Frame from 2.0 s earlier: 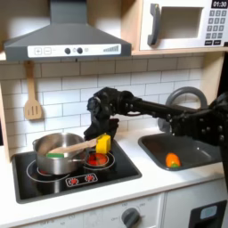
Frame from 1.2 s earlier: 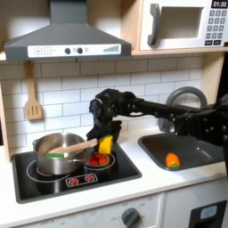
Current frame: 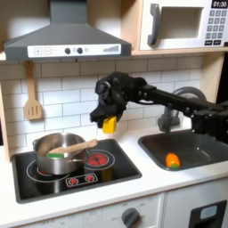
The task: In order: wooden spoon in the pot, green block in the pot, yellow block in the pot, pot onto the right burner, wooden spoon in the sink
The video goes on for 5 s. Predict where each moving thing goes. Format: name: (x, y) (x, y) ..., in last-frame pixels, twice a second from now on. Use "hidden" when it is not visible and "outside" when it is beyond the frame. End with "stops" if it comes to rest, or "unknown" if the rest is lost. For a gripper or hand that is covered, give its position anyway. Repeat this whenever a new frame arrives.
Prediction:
yellow block: (109, 124) (106, 119) (93, 123) (81, 127) (71, 134) (69, 145) (69, 150) stops
gripper: (106, 119) (101, 112) (89, 115) (74, 121) (65, 126) (59, 133) (56, 132) (67, 126) (81, 107) (86, 84) (87, 64)

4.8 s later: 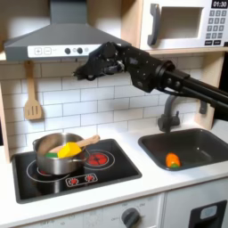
gripper: (87, 72) (89, 59) (88, 54) (86, 55) (85, 52) (87, 54) (94, 71) (91, 93) (86, 102) (83, 109) (80, 117)

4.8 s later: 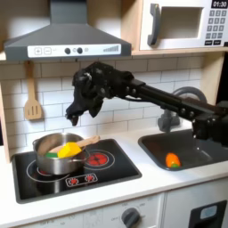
yellow block: (69, 150) (69, 150) (69, 150) (69, 150) (72, 152) (76, 154) (74, 155) (73, 156) (82, 152) (92, 147) (99, 147)
steel pot: (60, 154) (60, 154) (60, 154) (60, 154) (64, 154) (69, 154) (67, 154) (66, 154) (76, 150) (87, 145) (94, 146)
wooden spoon: (74, 146) (74, 146) (74, 146) (74, 146) (79, 145) (85, 144) (87, 144) (87, 144) (95, 141) (105, 137) (112, 138)
green block: (54, 157) (54, 157) (54, 157) (54, 157) (57, 156) (60, 155) (58, 155) (57, 155) (66, 150) (77, 144) (84, 145)
gripper: (81, 114) (77, 119) (78, 123) (79, 127) (81, 135) (83, 144) (83, 145) (83, 145) (90, 141) (102, 137) (112, 139)

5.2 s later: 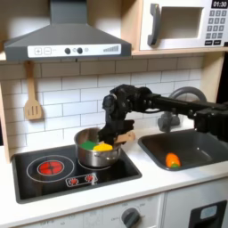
wooden spoon: (117, 140) (118, 142) (115, 144) stops
gripper: (114, 141) (115, 142) (115, 129) (121, 115) (132, 123) (141, 131) (150, 138) (145, 149) (133, 149) (127, 150) (123, 144)

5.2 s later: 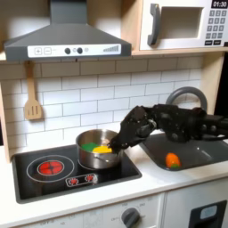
wooden spoon: (114, 145) (115, 142) (117, 133) (120, 124) (123, 113) (121, 89) (115, 71) (131, 99) (149, 122) (163, 138) (170, 162)
gripper: (122, 143) (120, 144) (120, 142) (127, 127) (135, 114) (135, 95) (131, 77) (142, 100) (154, 119) (166, 131) (170, 136)

